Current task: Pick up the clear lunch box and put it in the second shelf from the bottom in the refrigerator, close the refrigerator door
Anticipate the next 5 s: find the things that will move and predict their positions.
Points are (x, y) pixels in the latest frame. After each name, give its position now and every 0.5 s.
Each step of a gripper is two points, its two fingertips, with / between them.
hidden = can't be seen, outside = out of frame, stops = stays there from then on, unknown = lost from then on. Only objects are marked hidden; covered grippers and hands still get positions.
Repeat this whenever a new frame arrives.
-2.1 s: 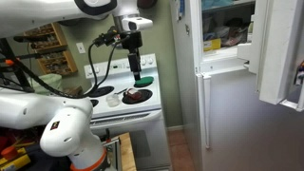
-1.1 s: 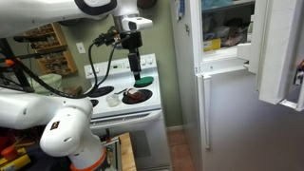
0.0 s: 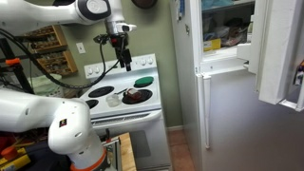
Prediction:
gripper: (130, 71)/(124, 68) (130, 71)/(124, 68) (130, 71)/(124, 68) (126, 77)/(117, 75) (122, 87)/(112, 86) (122, 88)/(112, 87) (121, 91)/(110, 90) (120, 97)/(109, 96) (120, 100)/(112, 99) (117, 102)/(115, 102) (117, 101)/(116, 101)

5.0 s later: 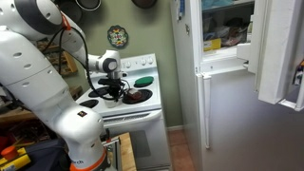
clear plastic lunch box: (111, 101) (111, 95) (111, 88) (112, 85) (118, 84) (127, 82) (134, 79) (141, 75) (147, 70) (158, 63) (172, 55)
gripper: (117, 101)/(116, 101) (118, 96)/(117, 96) (118, 87)/(117, 87) (118, 87)/(117, 87) (125, 83)/(124, 83) (133, 84)/(133, 84) (134, 84)/(133, 84) (142, 80)/(142, 79) (151, 75)/(150, 74) (161, 68)/(161, 67) (172, 62)/(172, 61)

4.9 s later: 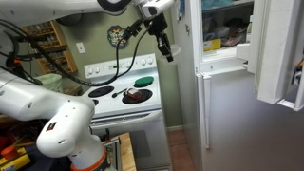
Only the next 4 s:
clear plastic lunch box: (172, 55) (172, 54) (177, 38) (187, 12) (193, 3) hidden hidden hidden hidden
gripper: (172, 62)/(172, 61) (171, 62)/(171, 60) (178, 45)/(178, 44) (189, 11)/(189, 10) (193, 6)/(193, 5) outside outside outside outside

